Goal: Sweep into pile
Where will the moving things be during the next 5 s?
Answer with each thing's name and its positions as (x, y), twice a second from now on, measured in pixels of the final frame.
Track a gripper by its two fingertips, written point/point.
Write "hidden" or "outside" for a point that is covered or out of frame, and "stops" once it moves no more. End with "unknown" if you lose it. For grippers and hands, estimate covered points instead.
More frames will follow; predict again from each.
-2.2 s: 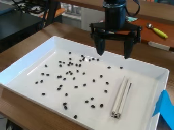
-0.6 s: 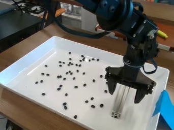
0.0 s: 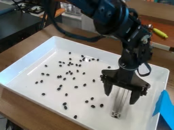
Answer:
silver aluminium bar: (121, 97) (114, 95) (97, 89) (81, 83) (58, 74) (39, 69) (44, 68) (82, 68) (106, 72) (114, 75) (115, 76)
black beans: (74, 77) (74, 77) (72, 76) (70, 75) (60, 72) (51, 71) (49, 71) stops
black robot gripper: (108, 96)/(131, 104) (107, 98)/(119, 103) (91, 91)/(102, 96) (74, 84)/(85, 90) (52, 74)/(62, 80) (32, 69)/(41, 74) (37, 69)/(46, 74) (75, 70)/(85, 75) (99, 75)/(110, 79) (107, 79)/(118, 82) (108, 80)/(119, 84)

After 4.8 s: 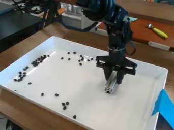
silver aluminium bar: (114, 77) (115, 75) (116, 76) (118, 77) (116, 77) (110, 75) (91, 69) (68, 62) (58, 57) (71, 61) (88, 76)
black beans: (49, 71) (49, 71) (49, 71) (49, 71) (49, 71) (50, 70) (47, 69) (44, 67) (42, 66) stops
black robot gripper: (108, 81)/(119, 84) (108, 79)/(119, 83) (109, 80)/(121, 83) (111, 81)/(122, 85) (109, 81)/(120, 85) (104, 79)/(115, 82) (84, 72)/(94, 75) (61, 63)/(70, 67) (50, 59)/(60, 62) (63, 63)/(73, 67) (82, 78)/(92, 83)

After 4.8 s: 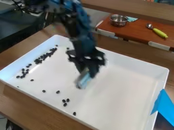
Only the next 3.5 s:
silver aluminium bar: (89, 72) (87, 83) (86, 94) (66, 93) (43, 87) (37, 82) (53, 78) (70, 75)
black beans: (42, 66) (42, 66) (42, 66) (38, 68) (32, 69) (31, 69) stops
white rectangular tray: (87, 83) (87, 83) (87, 83) (85, 85) (83, 87) stops
black robot gripper: (82, 74)/(92, 78) (80, 85)/(91, 90) (78, 97)/(89, 102) (58, 95)/(68, 101) (35, 90)/(45, 96) (29, 84)/(39, 90) (46, 80)/(56, 85) (63, 76)/(74, 81)

